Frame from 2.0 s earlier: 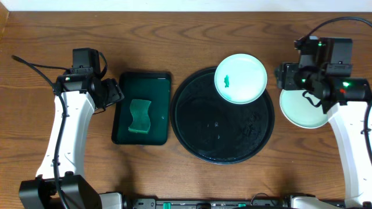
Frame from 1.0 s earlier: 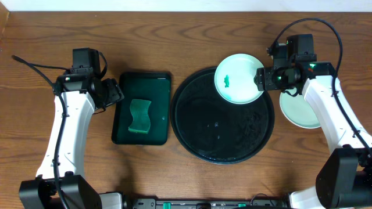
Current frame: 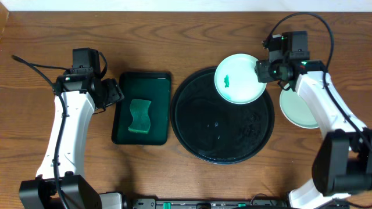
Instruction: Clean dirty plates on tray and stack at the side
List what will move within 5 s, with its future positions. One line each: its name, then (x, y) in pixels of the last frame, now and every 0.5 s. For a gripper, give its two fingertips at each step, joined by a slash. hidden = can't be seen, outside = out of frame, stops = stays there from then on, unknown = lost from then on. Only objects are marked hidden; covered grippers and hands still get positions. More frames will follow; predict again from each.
stained mint plate: (241, 79) (240, 79) (238, 80) (239, 92) (226, 104) stops
robot's right gripper: (256, 69)/(271, 66) (257, 70)/(267, 69) (263, 74)/(263, 74) (265, 96)/(265, 96) (251, 106)/(251, 106) (247, 108)/(247, 108) (244, 106)/(249, 105) (251, 107)/(257, 107) (250, 111)/(252, 112) (250, 108)/(250, 108) (248, 107)/(251, 107)

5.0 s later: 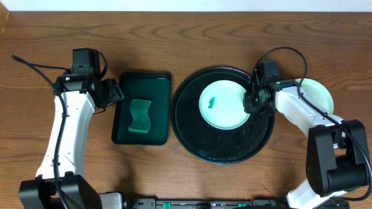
robot's left gripper: (93, 104)/(115, 95) (93, 104)/(115, 95) (93, 104)/(115, 94) (93, 104)/(115, 95) (93, 104)/(115, 95) (93, 104)/(115, 95) (93, 103)/(115, 93) (109, 106)/(126, 97) (127, 113)/(141, 108) (131, 114)/(142, 111) (133, 112)/(143, 110)

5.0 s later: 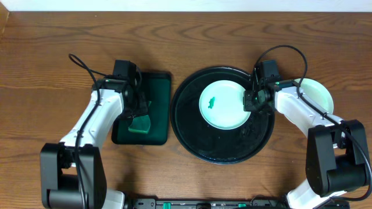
green sponge: (139, 116) (139, 116) (140, 116) (139, 115) (137, 111) (135, 106) (135, 107) (135, 109) (136, 110) (137, 111) (137, 114)
robot's left gripper: (133, 112)/(143, 110) (135, 117)/(144, 115) (136, 117)/(145, 115) (140, 117)/(142, 117) (135, 101)/(136, 101) (135, 106)/(136, 106) (135, 106)/(136, 106) (135, 108)/(136, 108) (135, 109)/(136, 109) (136, 111)/(137, 111) (137, 113)/(138, 113)

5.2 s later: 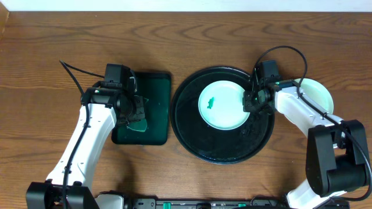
stained mint plate: (224, 105) (224, 105) (224, 105) (224, 105) (220, 106) (212, 109) (209, 110) stops
green sponge: (137, 114) (137, 115) (137, 113) (151, 102) (175, 93) (188, 94) (194, 98) (194, 101) (194, 103) (195, 105) (200, 105)
robot's left gripper: (137, 113)/(138, 113) (137, 113)/(138, 113) (134, 113)/(135, 112) (151, 99)/(152, 99) (181, 90)/(182, 90) (189, 94)/(191, 94) (194, 95)/(195, 95) (191, 98)/(192, 97) (195, 102)/(196, 102) (194, 105)/(195, 105) (202, 108)/(203, 108)
robot's right gripper: (249, 105)/(249, 105) (249, 105)/(249, 105) (249, 105)/(249, 105) (249, 105)/(249, 105) (245, 106)/(245, 106) (237, 107)/(237, 107) stops

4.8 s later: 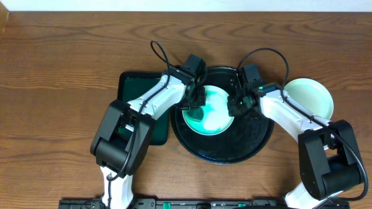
green sponge: (196, 106) (207, 104) (206, 102) (195, 104) (201, 110) (210, 112) (198, 104) (194, 109) (184, 103) (167, 102) (141, 110)
robot's left gripper: (197, 106)/(198, 106) (215, 114)/(216, 114) (206, 94)/(207, 94) (192, 106)/(194, 106) (209, 113)/(210, 113) (210, 108)/(211, 108) (195, 103)/(196, 104) (201, 110)/(202, 110) (211, 105)/(213, 105) (155, 101)/(156, 101) (140, 109)/(141, 109)

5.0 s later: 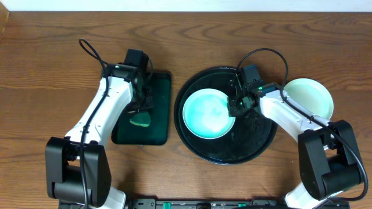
stained mint plate: (209, 114) (209, 114) (209, 114) (209, 114) (209, 114) (209, 114) (209, 114) (209, 114) (209, 114) (210, 111) (213, 105)
green sponge: (141, 110) (140, 115) (139, 118) stops
robot's left gripper: (140, 109)/(141, 109) (139, 113)/(140, 113) (130, 115)/(145, 112) (82, 101)/(102, 90) (70, 106)/(91, 92) stops
robot's right gripper: (234, 109)/(234, 109) (234, 109)/(234, 109) (234, 109)/(234, 109) (234, 109)/(234, 109) (230, 109)/(236, 109) (231, 109)/(238, 108) (232, 108)/(236, 108) (231, 108)/(235, 108) (232, 108)/(232, 108) (234, 110)/(234, 110) (240, 100)/(240, 100)

